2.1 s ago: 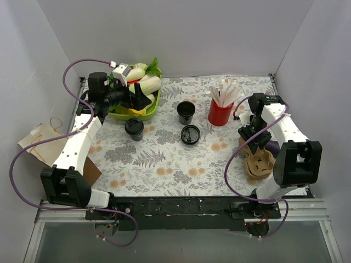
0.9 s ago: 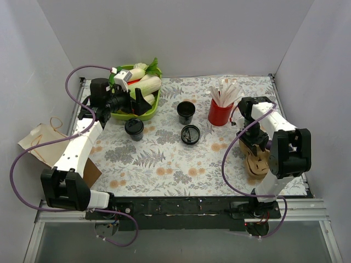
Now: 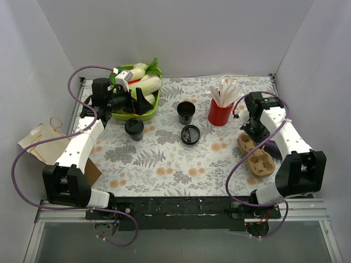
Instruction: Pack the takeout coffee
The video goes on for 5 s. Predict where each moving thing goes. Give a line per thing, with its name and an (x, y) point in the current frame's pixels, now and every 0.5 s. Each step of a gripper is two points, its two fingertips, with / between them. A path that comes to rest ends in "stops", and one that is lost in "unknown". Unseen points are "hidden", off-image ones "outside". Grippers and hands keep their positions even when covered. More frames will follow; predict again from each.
cardboard cup carrier: (256, 153) (255, 154) (255, 154) (255, 154) (255, 153) (242, 146) (223, 144) (223, 162) stops
robot's left gripper: (140, 103)/(154, 106) (140, 102)/(154, 105) (140, 102)/(154, 105) (140, 102)/(154, 105) (140, 102)/(154, 105) (141, 103)/(154, 106) (127, 74)/(145, 81) (77, 66)/(102, 76) (53, 100)/(78, 109) (39, 125)/(66, 128) (57, 138)/(76, 140)
robot's right gripper: (260, 147)/(260, 147) (256, 152)/(261, 149) (252, 156)/(261, 151) (255, 158)/(262, 154) (256, 156)/(261, 154) (260, 154)/(265, 151) (224, 147)/(227, 143) (226, 169)/(228, 164) (215, 160)/(220, 148) (210, 156)/(216, 144) (207, 145)/(213, 132)

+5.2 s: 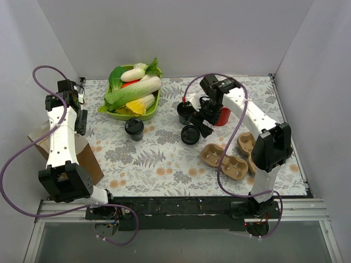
brown paper bag: (67, 154) (76, 146) (84, 139) (102, 132) (112, 128) (119, 137) (129, 141) (136, 137) (142, 136) (145, 147) (147, 158)
black lidded coffee cup: (134, 129) (134, 129) (134, 129) (151, 128) (164, 127) (164, 127) (164, 127) (164, 126) (163, 122) stops
robot's left gripper: (62, 135)/(76, 137) (73, 132)/(75, 133) (81, 125)/(83, 125) (103, 121)/(104, 122) (105, 113)/(106, 114) (114, 130)/(115, 132) (123, 134)/(124, 135) (127, 125)/(127, 126) (134, 130)/(135, 133) (135, 114)/(141, 133) (133, 94)/(142, 111)
robot's right gripper: (204, 137)/(210, 124) (200, 134)/(206, 122) (197, 129)/(202, 117) (197, 127)/(203, 115) (198, 127)/(204, 115) (200, 115)/(208, 102) (202, 117)/(211, 104) (202, 117)/(211, 105) (202, 118)/(211, 105) (202, 119)/(211, 106) (197, 119)/(206, 107)

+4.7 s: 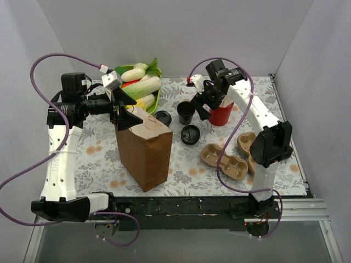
brown paper bag: (144, 149) (146, 160) (145, 163) (145, 164) (147, 162) (150, 159) (150, 153) stops
robot's left gripper: (137, 103)/(144, 120) (132, 86)/(141, 104) (144, 113)/(143, 135) (155, 129)/(151, 139) (144, 134)/(144, 135) (132, 138)/(132, 139) (128, 133)/(129, 135) (135, 124)/(141, 130) (135, 124)/(142, 130) (135, 125)/(142, 131) (135, 127)/(142, 133)
robot's right gripper: (202, 119)/(211, 106) (190, 125)/(196, 114) (189, 126)/(195, 113) (190, 126)/(196, 113) (193, 127)/(200, 114) (229, 154)/(236, 142) (230, 161)/(234, 150) (225, 167)/(228, 158) (225, 164)/(230, 155) stops

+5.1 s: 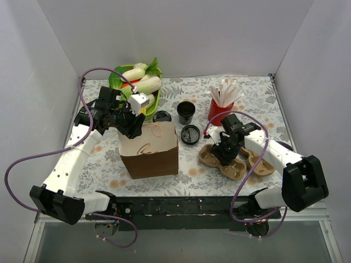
cardboard cup carrier: (223, 162) (222, 163) (222, 163) (222, 163) (220, 158) (213, 141) (187, 95) (158, 90) (144, 127) (142, 145) (151, 146)
robot's left gripper: (135, 127)/(142, 133) (135, 128)/(142, 134) (135, 128)/(142, 134) (135, 128)/(142, 135) (135, 128)/(142, 135) (137, 128)/(144, 135) (140, 118)/(147, 125) (145, 123)/(146, 124) (143, 125)/(144, 125) (144, 129)/(145, 130) (146, 132)/(147, 132)
robot's right gripper: (222, 165)/(228, 156) (220, 166)/(224, 156) (221, 166)/(225, 157) (221, 166)/(225, 158) (222, 164)/(224, 160) (214, 146)/(216, 141) (187, 95)/(188, 89) (164, 96)/(163, 88) (148, 132)/(146, 124) (141, 147)/(138, 140) (152, 148)/(149, 141)

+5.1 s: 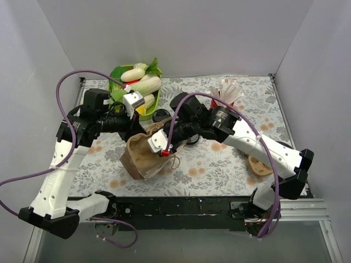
brown paper bag: (152, 152) (158, 156) (163, 157) (165, 154) (167, 152) (171, 150) (177, 148) (183, 146) (184, 146) (184, 143) (177, 149)
cardboard cup carrier: (152, 146) (160, 149) (166, 152) (167, 150) (169, 147) (172, 145) (178, 144) (183, 143) hidden hidden hidden
black cup lid: (190, 135) (190, 135) (190, 135) hidden hidden hidden hidden hidden hidden hidden (204, 130)
robot's left gripper: (146, 132)/(147, 133) (152, 136)/(152, 137) (156, 138)/(157, 139) (159, 128)/(161, 134) (153, 105)/(160, 114) (147, 98)/(156, 106) (125, 88)/(135, 91) (124, 93)/(133, 94) (125, 93)/(133, 95) (125, 95)/(134, 96) (127, 99)/(137, 101)
robot's right gripper: (155, 147)/(151, 140) (162, 146)/(158, 140) (171, 149)/(166, 143) (172, 148)/(168, 143) (173, 144)/(169, 139) (175, 145)/(171, 140) (186, 147)/(183, 141) (185, 147)/(184, 141) (188, 148)/(187, 142) (191, 152)/(191, 146) (184, 145)/(183, 128)

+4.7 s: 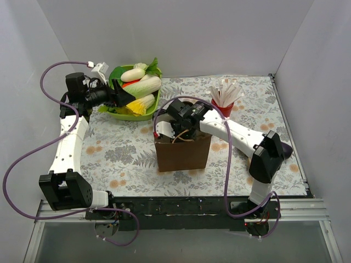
brown paper bag: (183, 142) (172, 155) (174, 155) (173, 155) (162, 156) (149, 157) (139, 159) stops
cardboard cup carrier: hidden hidden hidden hidden hidden (156, 159) hidden hidden (145, 163) stops
black lidded coffee cup: (162, 120) (162, 120) hidden hidden hidden (162, 120) (162, 120) (162, 120) (162, 120) (165, 123) (175, 136)
robot's left gripper: (125, 96)/(135, 97) (130, 102)/(139, 104) (147, 115)/(153, 121) (158, 126)/(162, 131) (156, 131)/(157, 131) (137, 139)/(138, 140) (125, 145)/(126, 146) (120, 144)/(126, 151) (120, 144)/(127, 151) (121, 143)/(127, 149) (122, 141)/(128, 148)
robot's right gripper: (187, 151)/(187, 135) (183, 144)/(183, 126) (181, 140)/(180, 123) (180, 141)/(180, 123) (172, 122)/(173, 100) (184, 109)/(191, 93) (173, 118)/(178, 103) (163, 119)/(168, 104) (158, 115)/(163, 102) (161, 117)/(163, 110) (173, 131)/(173, 125)

